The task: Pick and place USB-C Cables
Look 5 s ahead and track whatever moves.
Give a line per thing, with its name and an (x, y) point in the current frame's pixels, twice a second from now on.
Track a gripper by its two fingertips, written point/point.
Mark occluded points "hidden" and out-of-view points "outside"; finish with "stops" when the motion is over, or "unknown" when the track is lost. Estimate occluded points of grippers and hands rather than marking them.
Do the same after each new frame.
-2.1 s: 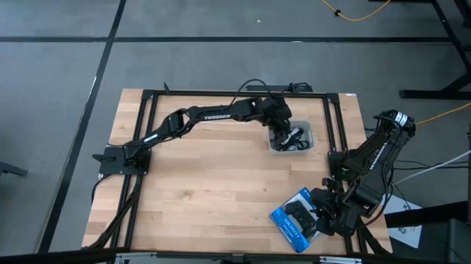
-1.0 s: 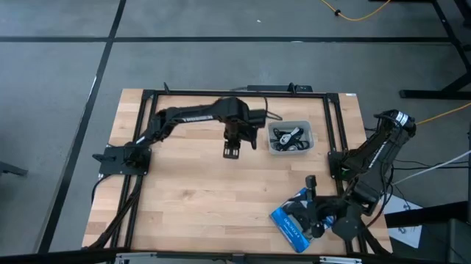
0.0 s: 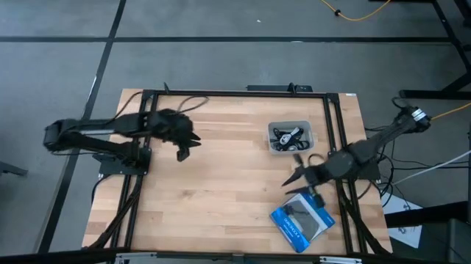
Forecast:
robot's left gripper: (201, 139)/(202, 143) (197, 138)/(197, 143) (190, 140)/(190, 145) (187, 143)/(187, 148) stops
robot's right gripper: (285, 195)/(282, 188) (300, 190)/(297, 183) (308, 189)/(303, 183) (307, 190)/(302, 184) (302, 193)/(298, 187) (303, 192)/(300, 187) (305, 191)/(301, 185) (302, 179)/(299, 173) (305, 184)/(301, 178) (308, 181)/(304, 175) (303, 176)/(300, 170)

